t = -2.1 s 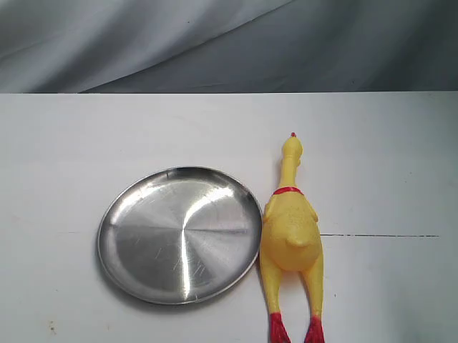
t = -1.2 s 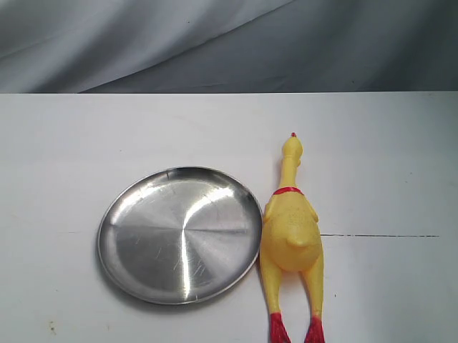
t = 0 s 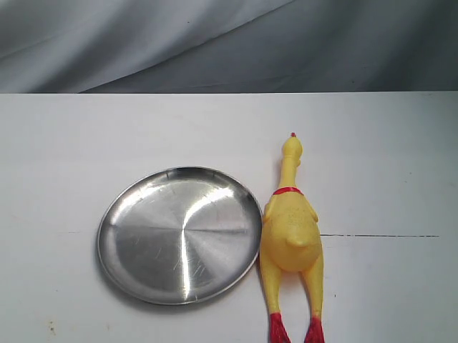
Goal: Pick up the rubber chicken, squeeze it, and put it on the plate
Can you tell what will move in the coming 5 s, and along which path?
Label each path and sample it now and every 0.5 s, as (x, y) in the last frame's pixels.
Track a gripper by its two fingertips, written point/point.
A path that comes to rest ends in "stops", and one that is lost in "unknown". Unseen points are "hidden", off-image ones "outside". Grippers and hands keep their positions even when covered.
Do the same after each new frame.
robot's left gripper: outside outside outside (74, 143)/(74, 143) (78, 135)/(78, 135) (122, 133)/(122, 133) (145, 109)/(145, 109) (140, 106)/(140, 106) (139, 104)/(139, 104) stops
robot's right gripper: outside outside (404, 159)/(404, 159) (378, 168)/(378, 168) (372, 186)/(372, 186) (374, 252)/(377, 252) (322, 282)/(367, 282) (297, 248)/(340, 243) (304, 274)/(354, 265) (301, 285)/(346, 270) (296, 292)/(338, 275)

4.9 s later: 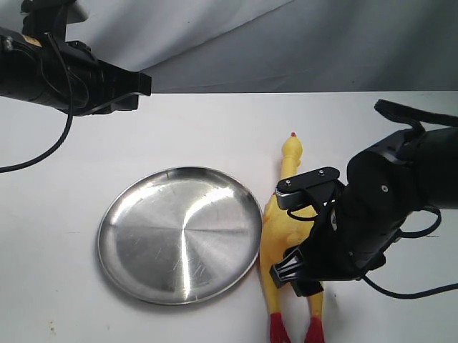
yellow rubber chicken: (292, 239) (292, 239) (291, 239) (288, 239) (291, 212) (258, 168) (220, 147) (190, 132) (172, 123) (165, 120) (164, 120)
robot's left gripper: (139, 103)/(139, 103) (139, 103)/(139, 103) (139, 102)/(139, 102) (138, 102)/(138, 102) (138, 102)/(138, 102) (74, 111)/(112, 101) (22, 124)/(69, 95) (65, 112)/(103, 55) (105, 119)/(131, 66) (129, 115)/(156, 64) (150, 122)/(176, 74)
robot's right gripper: (297, 289)/(339, 272) (290, 294)/(331, 278) (292, 292)/(326, 277) (302, 288)/(319, 280) (319, 245)/(331, 239) (286, 208)/(297, 203) (234, 178)/(245, 174) (212, 163)/(221, 160) (185, 168)/(195, 166) (179, 162)/(189, 160) (178, 164)/(187, 162)

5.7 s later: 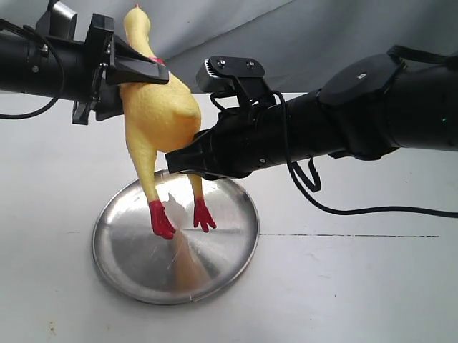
robot's left gripper: (158, 103)/(171, 77) (163, 97)/(171, 77) (164, 101)/(174, 74) (164, 105)/(178, 57) (161, 120)/(178, 74) (154, 126)/(176, 86) (161, 119)/(171, 99) (164, 109)/(173, 87) (159, 114)/(176, 64) (140, 123)/(160, 79) (155, 122)/(170, 91)

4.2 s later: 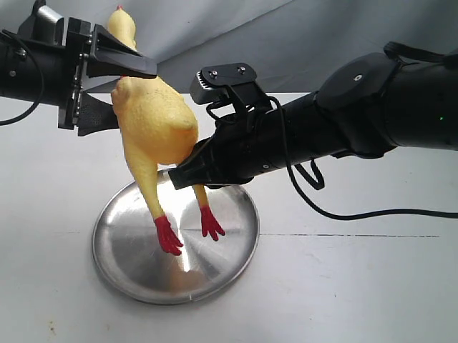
yellow rubber chicken: (157, 128) (159, 126) (160, 124) (161, 121) (158, 126) (151, 122) (159, 129) (169, 143) (186, 154) (182, 178) (183, 196)
robot's left gripper: (142, 120)/(160, 74) (149, 127)/(170, 83) (158, 115)/(167, 97) (159, 113)/(166, 98) (154, 120)/(174, 70) (127, 115)/(135, 97) (110, 96)/(115, 78) (119, 95)/(134, 43) (40, 51)/(40, 50) (30, 130)/(30, 130) (41, 143)/(41, 143)
robot's right gripper: (180, 174)/(188, 170) (181, 172)/(189, 168) (182, 170)/(190, 167) (181, 169)/(190, 166) (181, 172)/(188, 169) (183, 170)/(191, 167) (183, 160)/(191, 157) (193, 179)/(199, 176) (208, 183)/(214, 180) (208, 196)/(215, 192) (211, 224)/(217, 220)

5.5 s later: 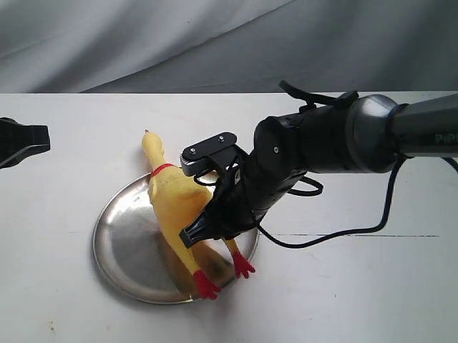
yellow rubber chicken: (186, 211) (182, 219) (178, 221) stops
robot's left gripper: (49, 141)/(49, 141) (49, 141)/(49, 141) (49, 139)/(49, 139) (34, 111)/(34, 111) outside stops
robot's right gripper: (212, 234)/(218, 230) (197, 247)/(234, 227) (212, 209)/(241, 190) (235, 83)/(235, 83) outside stops

